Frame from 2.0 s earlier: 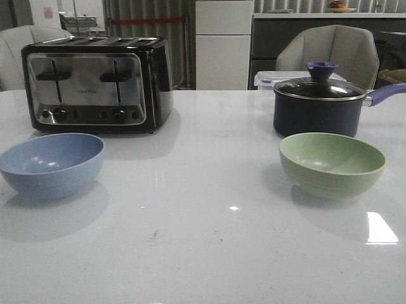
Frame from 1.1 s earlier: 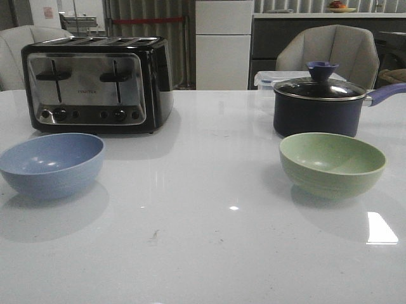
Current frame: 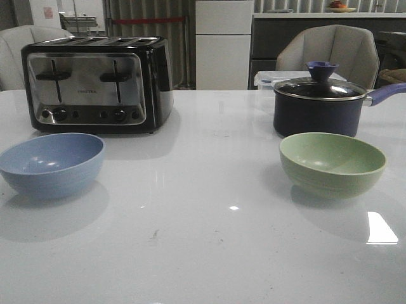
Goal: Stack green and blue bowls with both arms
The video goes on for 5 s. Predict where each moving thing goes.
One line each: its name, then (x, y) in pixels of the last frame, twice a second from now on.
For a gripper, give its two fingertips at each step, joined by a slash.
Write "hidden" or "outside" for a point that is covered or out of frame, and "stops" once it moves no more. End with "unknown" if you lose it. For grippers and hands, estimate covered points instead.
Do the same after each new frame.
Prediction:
green bowl: (332, 166) (332, 166) (332, 166) (332, 166) (320, 160) (286, 144) (227, 168) (202, 205) stops
robot's right gripper: outside outside outside (372, 152)/outside (364, 173)/(386, 175) (352, 144)/(366, 144) (253, 158)/(266, 155) (235, 200)/(250, 196) (227, 116)/(255, 111) (348, 42)/(371, 36) outside

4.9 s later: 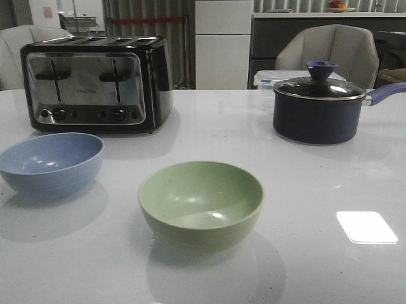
blue bowl: (51, 166) (51, 166) (52, 162) (52, 157) (94, 63) (192, 121) (197, 168) (199, 188) stops
robot's left gripper: outside outside/(6, 146) (4, 175)/(27, 176) (8, 156)/(17, 157) (59, 68)/(67, 66) (149, 112)/(157, 112) (159, 173)/(167, 174) (158, 174)/(181, 176) (134, 45)/(160, 41) outside outside

